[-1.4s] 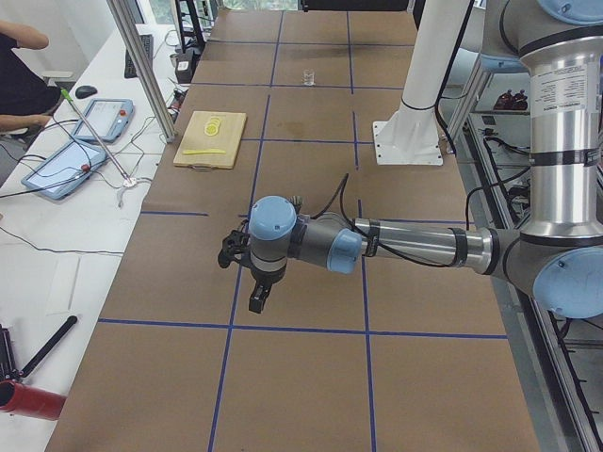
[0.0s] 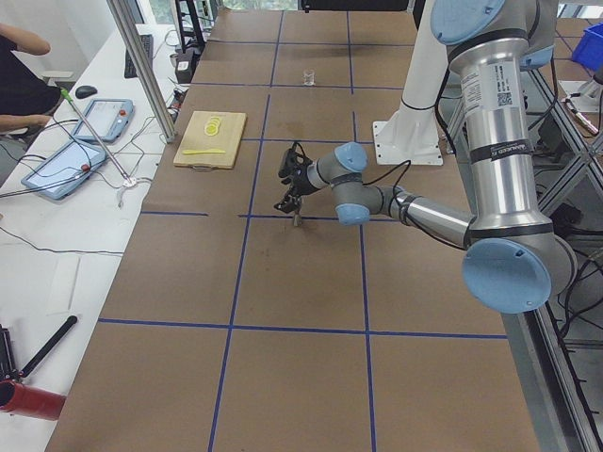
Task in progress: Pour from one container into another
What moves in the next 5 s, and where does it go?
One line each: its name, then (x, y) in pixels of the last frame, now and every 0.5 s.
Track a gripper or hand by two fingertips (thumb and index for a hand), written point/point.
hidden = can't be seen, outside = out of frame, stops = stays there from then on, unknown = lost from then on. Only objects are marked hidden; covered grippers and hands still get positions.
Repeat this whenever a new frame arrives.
human hand on the right: outside outside (4, 115)/(1, 121) (17, 114)/(13, 121) (32, 110)/(29, 118) (43, 105)/(43, 112) (55, 100)/(56, 106) (59, 98)/(61, 104) stops
robot's left gripper: (276, 208)/(283, 185) (289, 195)/(295, 174) (299, 211)/(304, 191) (300, 217)/(304, 196) (299, 217)/(303, 197) (298, 219)/(301, 201) (297, 222)/(299, 205) (293, 222)/(296, 206) (292, 221)/(295, 207) (292, 217)/(293, 211) (291, 213)/(292, 209)

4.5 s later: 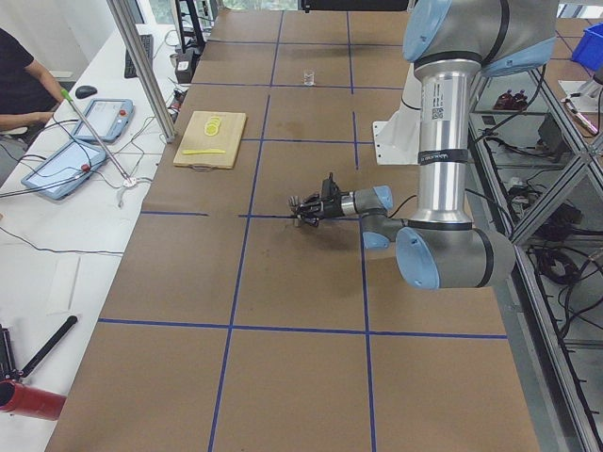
steel jigger: (295, 211) (294, 205) (293, 199) (293, 194) (293, 189) (293, 184) (293, 181) stops
robot's left gripper: (292, 217)/(293, 210) (291, 213)/(292, 209) (290, 204)/(291, 200) (291, 200)/(292, 195) (291, 194)/(292, 189) (291, 190)/(291, 185) (290, 185)/(291, 181) stops
robot's right gripper: (307, 15)/(304, 9) (307, 15)/(303, 9) (303, 21)/(300, 15) (301, 42)/(299, 37) (306, 41)/(304, 37) (307, 50)/(306, 43) (317, 61)/(315, 52) (319, 68)/(317, 58) (319, 74)/(317, 63) (319, 79)/(318, 68) (319, 81)/(318, 70)

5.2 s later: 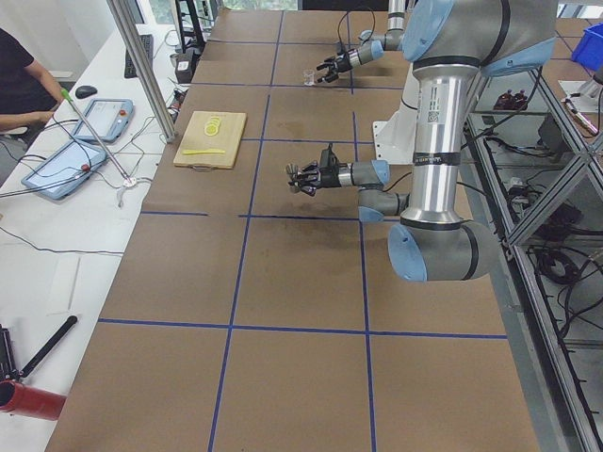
steel jigger: (292, 178) (292, 178) (292, 178) (292, 178) (292, 178) (292, 178) (292, 177) (293, 163) (294, 141) (294, 132) (294, 128)
small clear glass cup: (309, 77) (309, 77) (309, 77) (309, 77) (309, 77) (309, 77) (308, 76) (302, 75) (294, 75) (285, 83) (285, 80)
human hand on the right: (59, 98)/(61, 104) (59, 98)/(61, 104) (59, 98)/(61, 104) (59, 98)/(61, 104) (59, 98)/(61, 104) (59, 98)/(61, 104) (59, 98)/(61, 104) (58, 99)/(60, 105) (56, 101)/(58, 106) (43, 107)/(50, 113) (47, 106)/(50, 113)
robot's left gripper: (289, 183)/(290, 179) (289, 183)/(290, 179) (289, 183)/(290, 179) (289, 183)/(290, 179) (289, 184)/(290, 179) (289, 183)/(290, 179) (289, 183)/(290, 178) (290, 165)/(291, 161) (290, 145)/(291, 142) (289, 137)/(291, 134) (290, 132)/(291, 129)
robot's right gripper: (317, 82)/(316, 71) (313, 85)/(313, 73) (310, 84)/(310, 73) (309, 85)/(309, 74) (308, 85)/(308, 75) (307, 84)/(307, 77) (306, 84)/(306, 78) (300, 82)/(299, 76) (291, 83)/(290, 77) (283, 90)/(281, 83) (281, 88)/(280, 80)

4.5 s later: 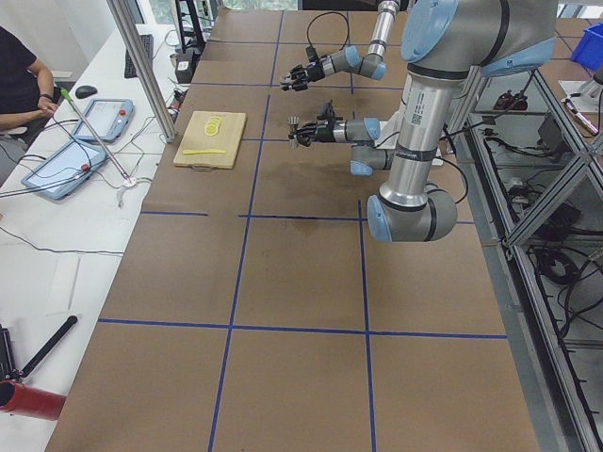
steel jigger: (294, 132) (294, 129) (295, 125) (293, 121) (292, 119) (292, 117) stops
human hand on the left: (49, 110)/(53, 113) (48, 110)/(52, 113) (46, 109)/(51, 112) (48, 103)/(53, 108) (48, 99)/(53, 106) stops
human hand on the right: (43, 107)/(50, 113) (47, 106)/(50, 113) (51, 105)/(51, 113) (50, 101)/(52, 108) (49, 96)/(54, 104) (48, 92)/(58, 99) (47, 91)/(57, 99) (45, 94)/(52, 103) (46, 95)/(52, 104) (51, 94)/(57, 102) (56, 93)/(61, 100)
robot's left gripper: (289, 137)/(291, 134) (290, 132)/(291, 129) (292, 131)/(293, 128) (291, 127)/(293, 124) (289, 123)/(291, 121) (289, 121)/(290, 118) stops
robot's right gripper: (283, 89)/(281, 83) (281, 88)/(280, 80) (282, 88)/(280, 79) (287, 85)/(285, 76) (290, 86)/(287, 75) (290, 86)/(287, 75) (290, 85)/(286, 74) (291, 85)/(286, 73) (290, 83)/(285, 72) (288, 81)/(283, 70) (287, 80)/(281, 69)

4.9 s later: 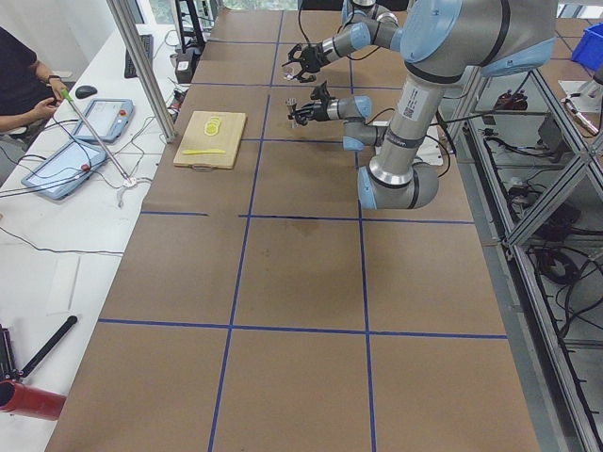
steel jigger: (291, 113) (291, 113) (291, 112) (291, 112) (291, 111) (291, 112) (289, 121) (288, 131) (287, 146) (287, 188) (289, 204)
small clear glass cup: (288, 72) (288, 72) (288, 72) (288, 71) (287, 71) (287, 70) (288, 68) (290, 65) (291, 62) stops
robot's left gripper: (289, 118)/(291, 115) (289, 118)/(291, 115) (289, 117)/(291, 114) (289, 116)/(291, 113) (289, 116)/(291, 113) (289, 115)/(291, 112) (287, 117)/(289, 114) (283, 123)/(285, 120) (284, 148)/(286, 145) (286, 190)/(287, 186) (283, 214)/(285, 209)
robot's right gripper: (287, 80)/(281, 69) (287, 80)/(281, 69) (287, 79)/(281, 68) (286, 78)/(280, 67) (285, 77)/(279, 66) (284, 78)/(279, 66) (282, 79)/(279, 67) (285, 77)/(283, 68) (288, 70)/(287, 63) (287, 65)/(287, 58) (287, 65)/(286, 58)

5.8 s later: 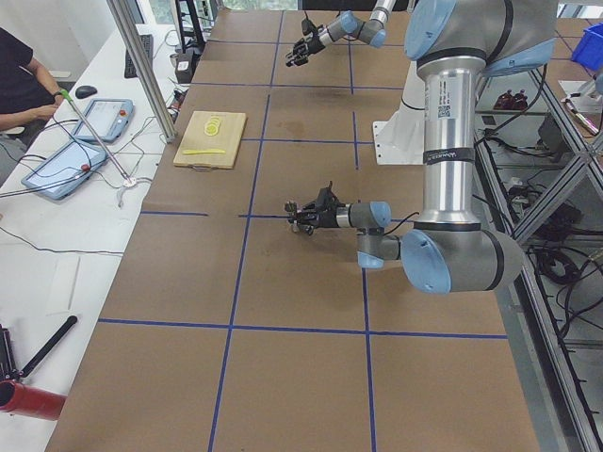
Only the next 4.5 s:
robot's left gripper: (289, 221)/(291, 216) (290, 219)/(291, 215) (291, 220)/(293, 216) (291, 220)/(293, 216) (291, 220)/(293, 216) (291, 222)/(294, 214) (294, 226)/(300, 210) (301, 228)/(310, 209) (313, 237)/(324, 218) (322, 254)/(334, 236)

